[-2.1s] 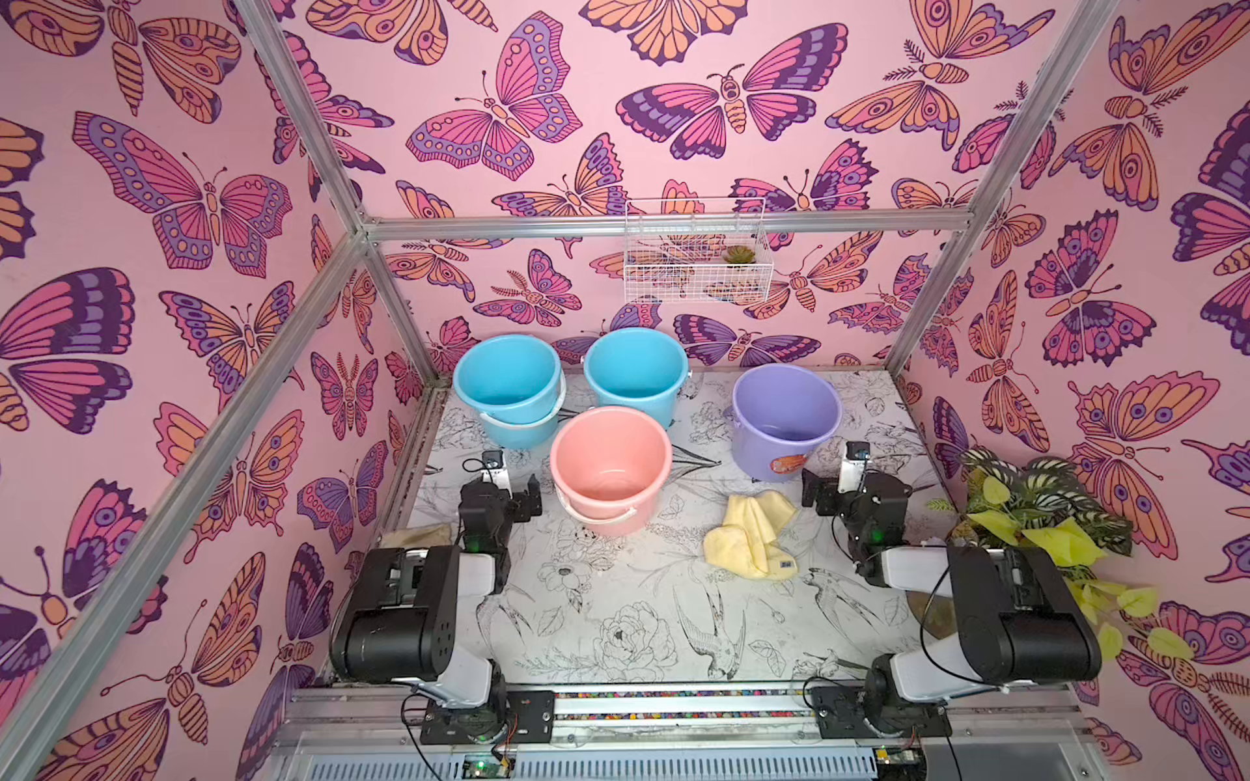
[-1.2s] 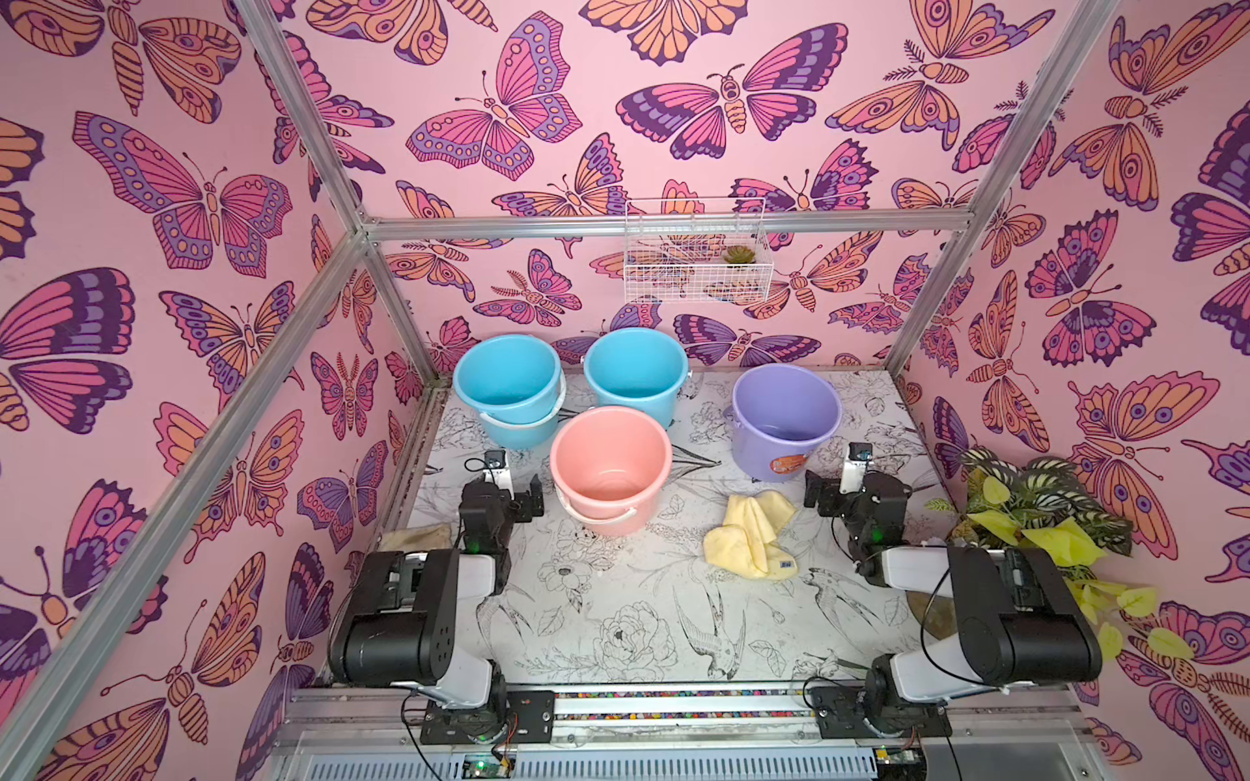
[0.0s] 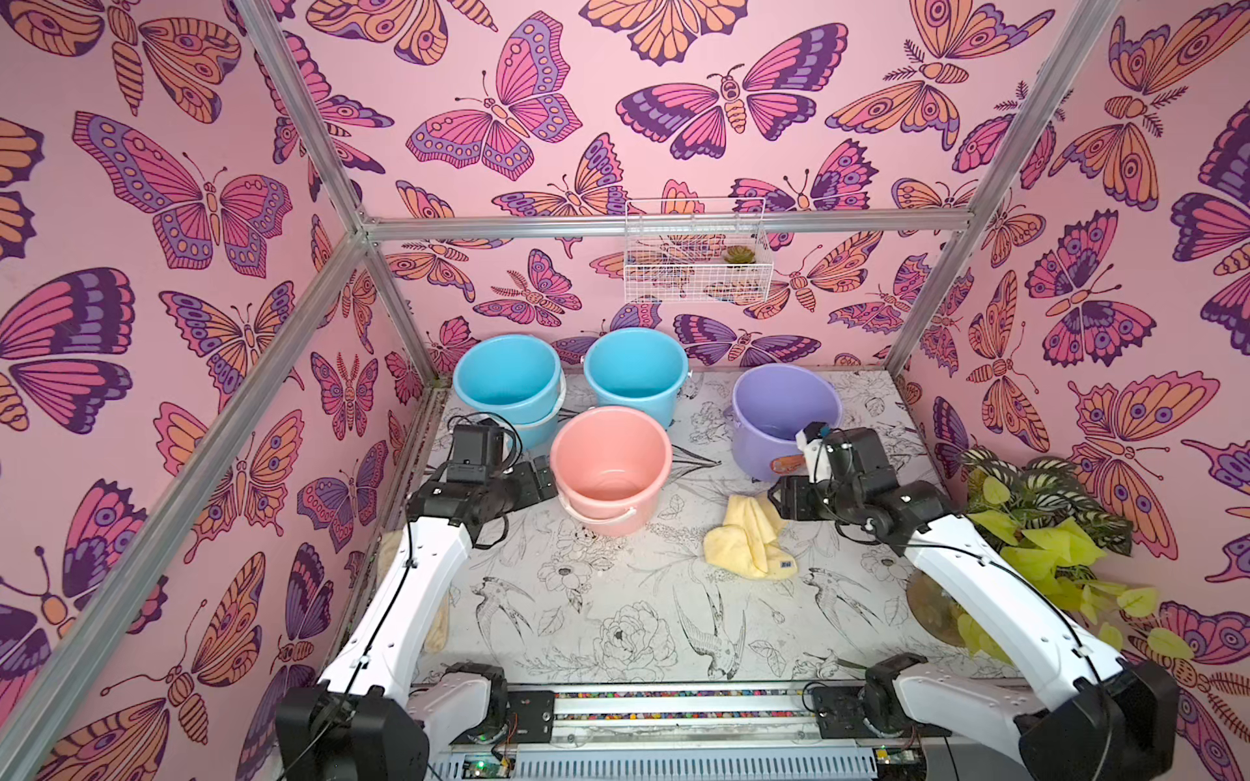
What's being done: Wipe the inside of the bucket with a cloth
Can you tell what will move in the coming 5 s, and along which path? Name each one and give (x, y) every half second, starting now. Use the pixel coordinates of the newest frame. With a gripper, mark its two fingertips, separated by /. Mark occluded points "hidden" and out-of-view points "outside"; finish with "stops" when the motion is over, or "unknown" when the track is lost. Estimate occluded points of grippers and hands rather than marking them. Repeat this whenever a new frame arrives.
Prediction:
yellow cloth: (750, 537) (750, 537) (750, 539) (750, 543) (746, 527) (715, 460) (662, 422) (646, 424) (638, 409) stops
robot's left gripper: (505, 496)/(552, 478) (517, 510)/(560, 487) (507, 507)/(551, 482) (506, 507)/(549, 481) (506, 507)/(549, 483) (511, 509)/(550, 486) (528, 499)/(561, 481) (551, 508)/(579, 481) (557, 533)/(587, 493) (563, 518)/(583, 483) (546, 478)/(568, 459)
robot's right gripper: (769, 495)/(801, 494) (726, 538)/(766, 516) (729, 544)/(764, 513) (741, 534)/(746, 530) (737, 509)/(739, 508) (728, 446)/(729, 445) (674, 412)/(676, 411) (657, 415)/(659, 414) (652, 399)/(653, 399) stops

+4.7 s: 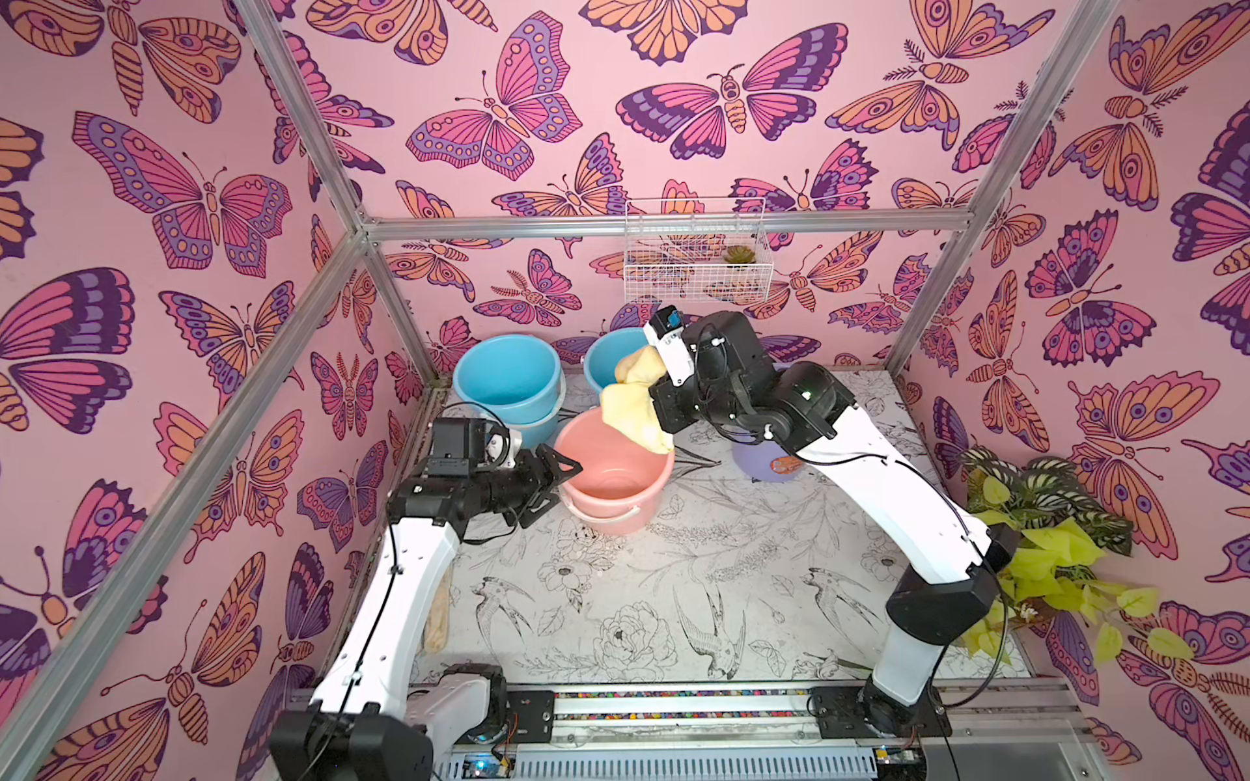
pink bucket: (611, 471) (615, 475) (619, 480) (623, 482) (634, 483) (656, 490) (675, 506) (680, 510) (686, 515) (692, 521) (696, 530)
yellow cloth: (637, 402) (641, 406) (645, 410) (649, 413) (647, 430) (650, 476) (663, 518) (667, 523) (671, 528) (676, 534) (684, 540)
robot's left gripper: (559, 497)/(580, 467) (539, 487)/(565, 469) (562, 477)/(576, 471) (566, 477)/(578, 474) (581, 482)/(586, 481) (602, 481)/(608, 480) (621, 503)/(627, 503) (631, 510)/(637, 510) (634, 512)/(640, 511) (636, 513)/(642, 513) (645, 517)/(651, 518)
robot's right gripper: (650, 391)/(652, 391) (654, 394)/(656, 393) (655, 398)/(657, 397) (661, 401)/(662, 400) (658, 417)/(659, 416) (658, 466)/(659, 465) (667, 512)/(668, 511) (656, 525)/(670, 514) (663, 509)/(685, 485) (693, 552)/(692, 512) (689, 558)/(678, 522)

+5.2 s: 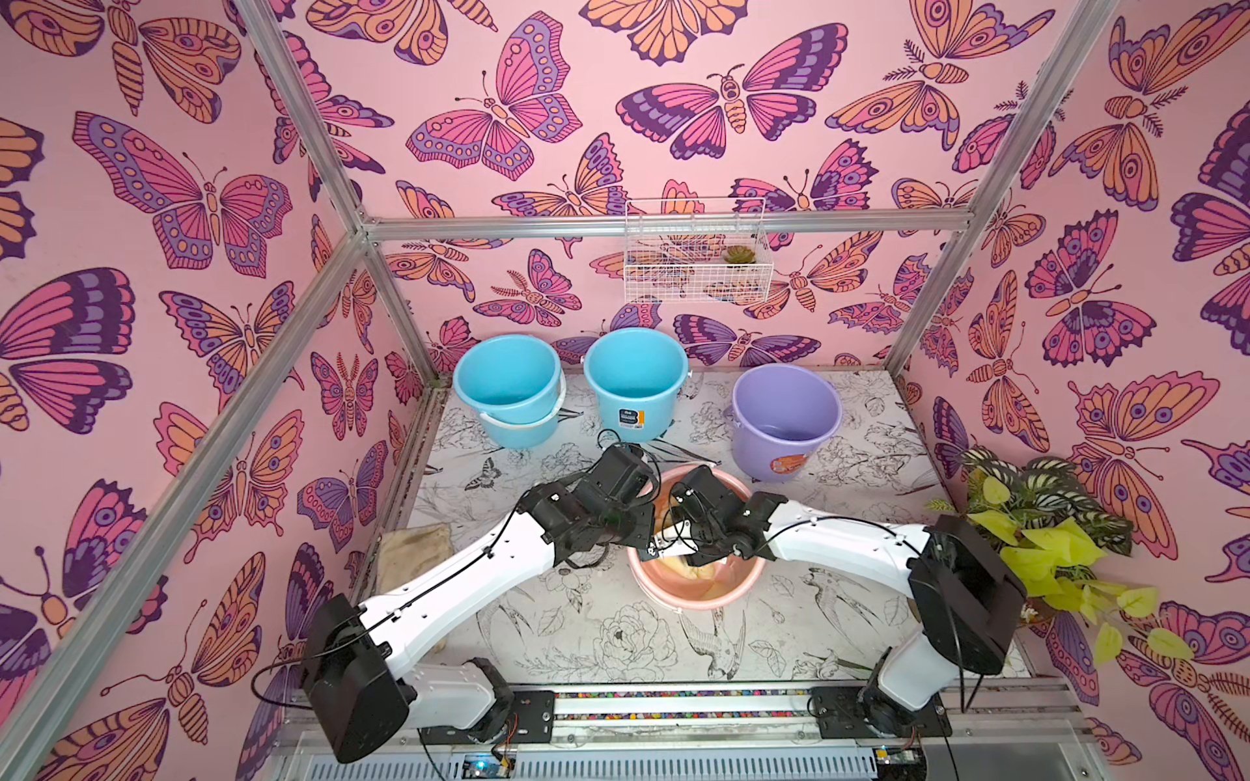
yellow cloth: (687, 543) (682, 527) (694, 548) (697, 578) (678, 580) (666, 558) (676, 539) (690, 573) (678, 582) (660, 567) (658, 540)
robot's right gripper: (684, 547)/(676, 519) (677, 510)/(676, 509) (704, 520)/(704, 520) (709, 571)/(708, 570) (665, 580)/(664, 579) (653, 538)/(653, 537) (679, 524)/(678, 523) (696, 572)/(695, 571) (661, 585)/(661, 584) (644, 552)/(643, 551) (655, 512)/(654, 511)

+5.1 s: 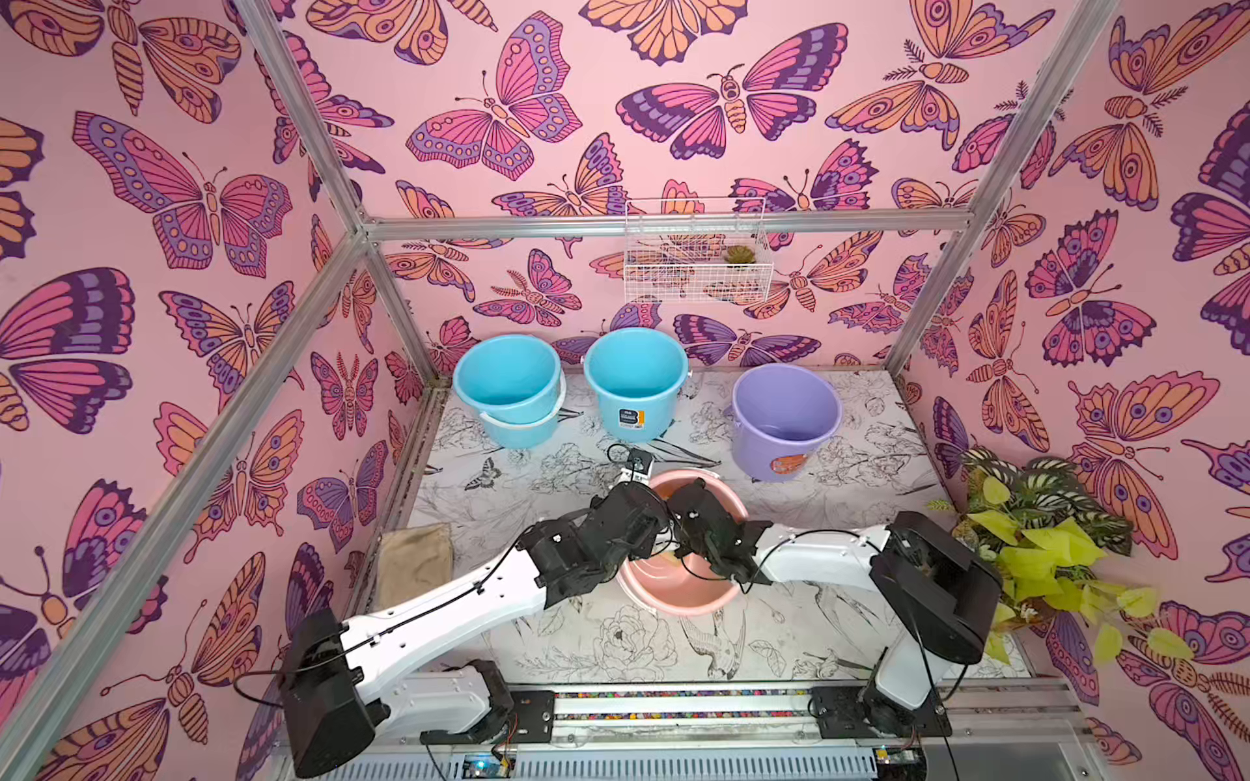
yellow cloth: (658, 535) (695, 549) (697, 548) (698, 547) (699, 557) (696, 580) (682, 556) (670, 525) (676, 522) (682, 518) (688, 515)
robot's left gripper: (636, 504)/(642, 507) (652, 511)/(658, 513) (637, 548)/(648, 550) (637, 542)/(643, 543) (640, 538)/(647, 539) (642, 541)/(649, 543) (635, 536)/(641, 537) (633, 530)/(639, 531) (647, 542)/(653, 543) stops
robot's right gripper: (660, 509)/(659, 508) (687, 513)/(687, 512) (692, 513)/(692, 512) (687, 515)/(687, 514) (708, 521)/(708, 520) (705, 574)/(705, 573) (667, 547)/(666, 546) (671, 503)/(671, 503) (706, 513)/(705, 512) (698, 507)/(697, 506) (684, 501)/(684, 501)

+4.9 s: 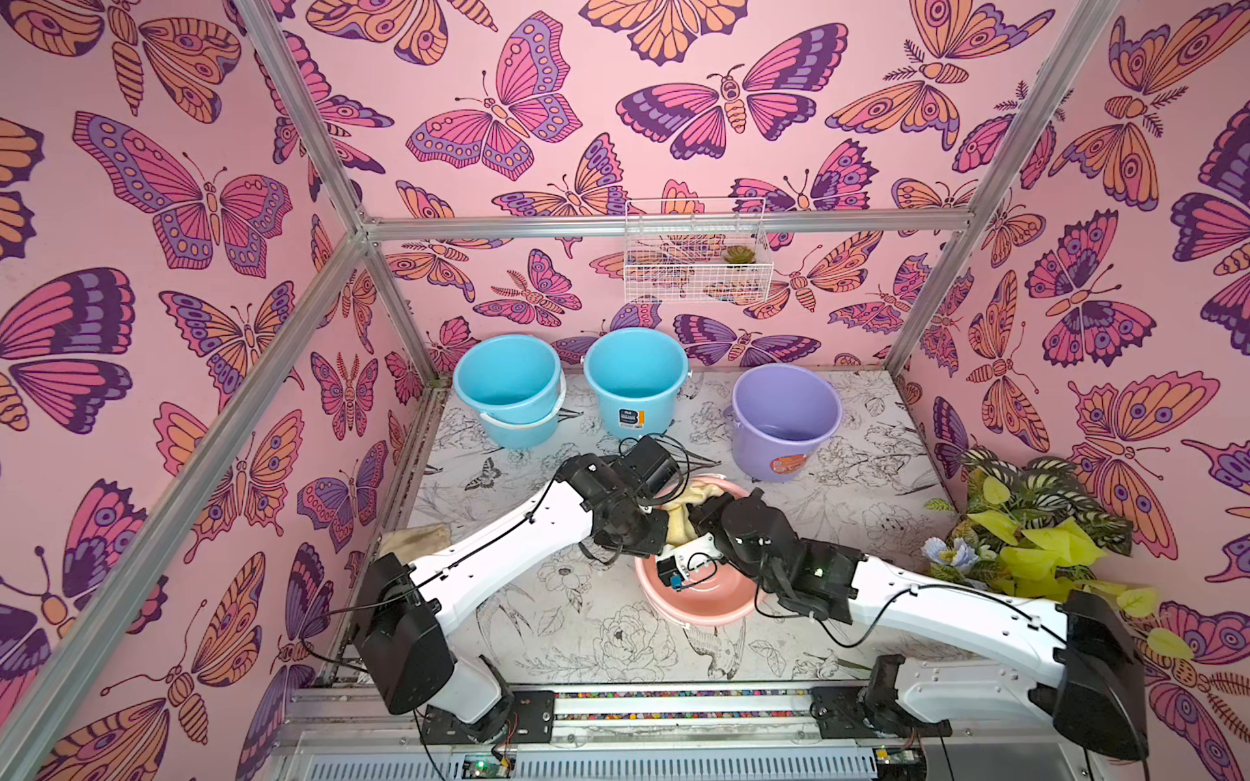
yellow cloth: (687, 515) (690, 515) (692, 515) (696, 512) (703, 504) (695, 525) (692, 533) (699, 527) (713, 527) (726, 548) (722, 569)
robot's right gripper: (689, 499)/(688, 498) (683, 511)/(683, 510) (684, 516)/(684, 515) (707, 500)/(706, 500) (713, 493)/(713, 493) (706, 516)/(706, 515) (702, 530)/(701, 529) (720, 518)/(720, 517) (737, 513)/(737, 512) (723, 532)/(723, 531) (714, 542)/(714, 541)

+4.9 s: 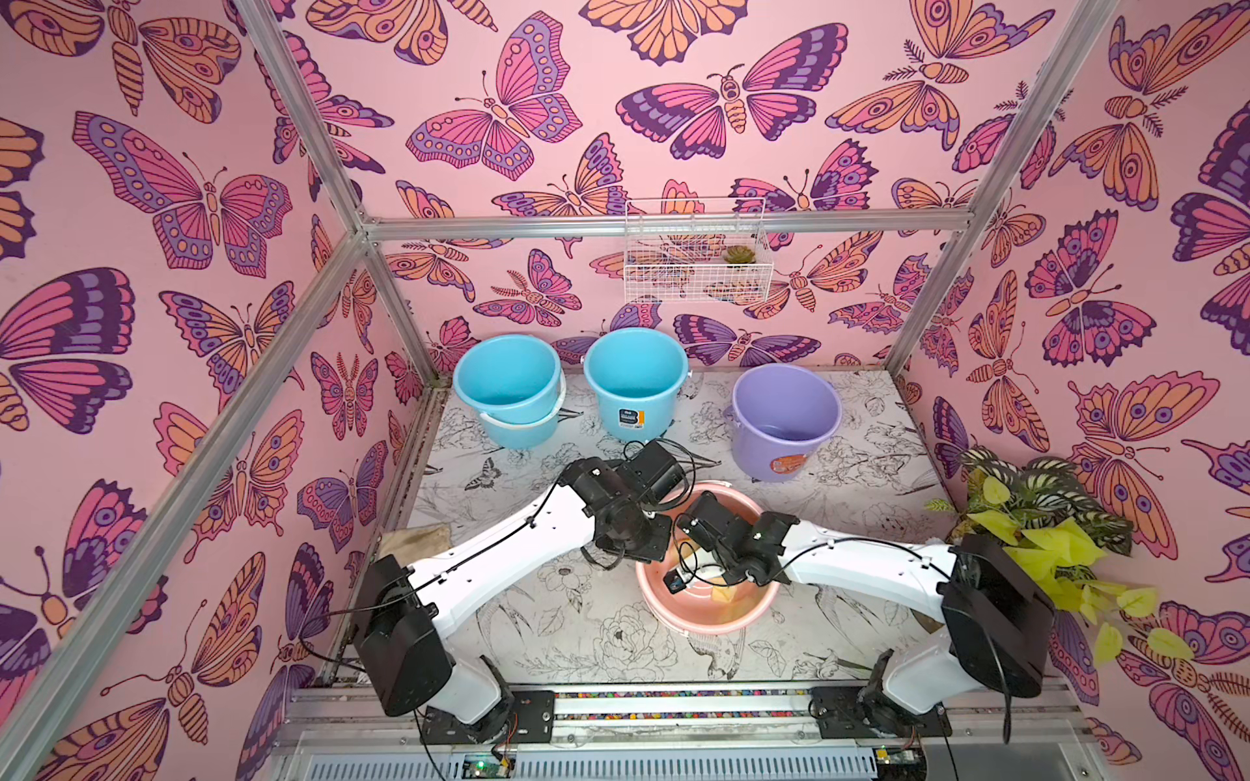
pink bucket: (707, 556) (704, 550) (694, 538) (693, 535) (695, 531) (691, 523) (682, 514) (693, 523) (687, 513) (693, 516) (695, 521)
yellow cloth: (725, 570) (713, 562) (691, 535) (689, 531) (688, 541) (684, 547) (675, 542) (689, 558) (685, 547) (696, 532) (704, 538)
robot's left gripper: (646, 550)/(652, 552) (641, 545)/(647, 546) (631, 529)/(637, 530) (632, 528)/(638, 529) (639, 530)/(645, 531) (635, 523)/(641, 524) (620, 522)/(627, 522) (636, 530)/(642, 530) stops
robot's right gripper: (717, 542)/(716, 541) (713, 538)/(713, 537) (721, 515)/(721, 514) (726, 527)/(726, 526) (699, 545)/(700, 545) (663, 541)/(700, 524) (643, 516)/(681, 502) (663, 532)/(705, 521) (664, 520)/(673, 518) (689, 526)/(692, 525) (697, 523)/(700, 522)

